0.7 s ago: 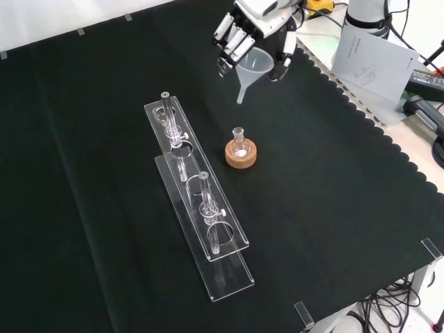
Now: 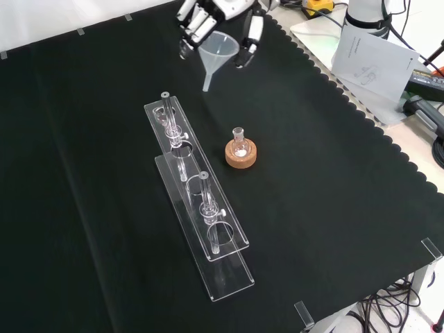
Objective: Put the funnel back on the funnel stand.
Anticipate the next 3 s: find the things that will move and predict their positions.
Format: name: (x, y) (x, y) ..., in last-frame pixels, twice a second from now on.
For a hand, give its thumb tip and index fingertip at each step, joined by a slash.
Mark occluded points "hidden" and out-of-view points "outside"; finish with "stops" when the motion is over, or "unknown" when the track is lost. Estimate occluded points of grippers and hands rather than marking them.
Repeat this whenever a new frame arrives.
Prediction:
translucent plastic funnel: (217, 53) (188, 58) (171, 61) (163, 74) (162, 85) (160, 103) (162, 103)
five-fingered robot hand: (238, 66)/(184, 56) (211, 71)/(155, 62) (194, 75)/(139, 67) (187, 87)/(130, 80) (184, 97)/(130, 93) (187, 105)/(130, 104) (205, 101)/(139, 99)

